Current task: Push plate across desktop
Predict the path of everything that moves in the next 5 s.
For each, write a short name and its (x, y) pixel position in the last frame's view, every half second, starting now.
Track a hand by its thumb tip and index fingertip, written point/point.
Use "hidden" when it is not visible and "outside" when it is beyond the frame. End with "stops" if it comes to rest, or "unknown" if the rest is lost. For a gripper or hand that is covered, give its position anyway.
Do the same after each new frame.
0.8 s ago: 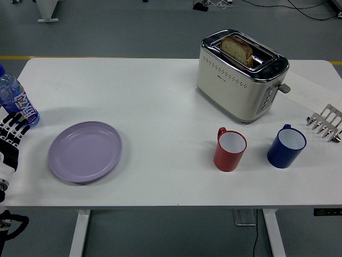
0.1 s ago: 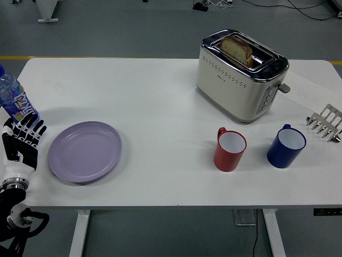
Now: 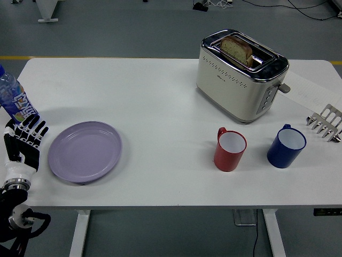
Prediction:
purple plate: (85, 152) (85, 152) (93, 149) (102, 148) (114, 148) (127, 152) (140, 157) (154, 163) (161, 168) (164, 170) (164, 170)
black and white robot hand: (12, 121)/(33, 115) (22, 124)/(42, 119) (33, 123)/(53, 118) (45, 122)/(64, 116) (58, 120)/(77, 115) (74, 120)/(92, 117) (88, 122)/(107, 119) (105, 124)/(123, 122) (113, 127)/(131, 125) (108, 124)/(127, 122) (85, 116)/(105, 113)

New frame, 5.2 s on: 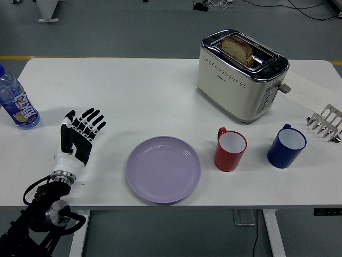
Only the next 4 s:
black and white robot hand: (73, 112)/(93, 109) (26, 108)/(47, 107) (8, 112)/(29, 111) (13, 114)/(34, 113) (13, 110)/(35, 109) stops

